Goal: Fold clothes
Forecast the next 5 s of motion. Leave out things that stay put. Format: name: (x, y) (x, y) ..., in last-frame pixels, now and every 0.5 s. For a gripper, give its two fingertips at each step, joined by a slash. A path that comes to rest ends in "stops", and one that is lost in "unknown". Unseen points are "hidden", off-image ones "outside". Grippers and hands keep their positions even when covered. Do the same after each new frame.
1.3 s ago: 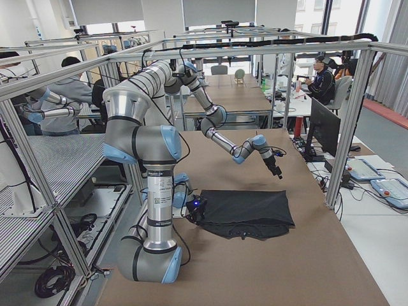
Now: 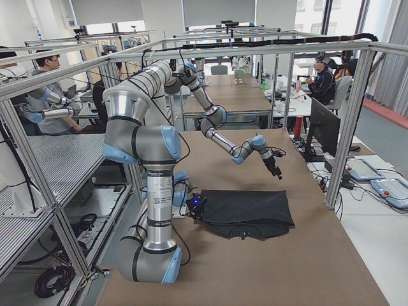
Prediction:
black garment: (246, 212) (246, 212) (246, 212) (246, 212) (246, 212) (246, 212) (247, 212) (249, 212) (251, 213) (252, 212) (261, 213)
left gripper: (198, 221)/(203, 219) (199, 219)/(202, 217) (199, 217)/(202, 216) (199, 217)/(202, 216) (199, 217)/(202, 216) (199, 215)/(202, 214) (202, 213)/(205, 212) (214, 209)/(216, 207) (225, 204)/(228, 203) (233, 203)/(235, 201) (266, 215)/(271, 213)
right gripper: (279, 180)/(282, 178) (255, 179)/(260, 178) (230, 179)/(237, 178) (203, 190)/(208, 190) (200, 191)/(204, 190) (202, 188)/(205, 187) (208, 184)/(210, 183) (222, 181)/(224, 181) (236, 179)/(238, 178) (246, 178)/(248, 177) (271, 183)/(274, 181)

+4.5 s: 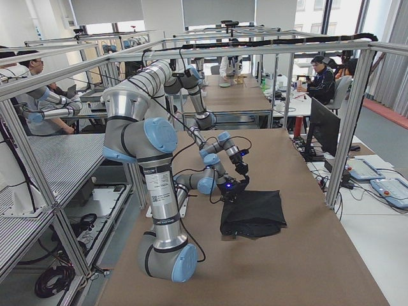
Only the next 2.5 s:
black garment: (252, 212) (262, 213) stops
left gripper: (233, 203)/(236, 201) (269, 216)/(274, 214) (291, 237)/(296, 235) (310, 259)/(314, 257) (321, 272)/(324, 270) outside
right gripper: (246, 178)/(248, 177) (273, 183)/(276, 181) (279, 177)/(281, 175) (279, 168)/(282, 167) (274, 155)/(276, 154) (260, 137)/(262, 136)

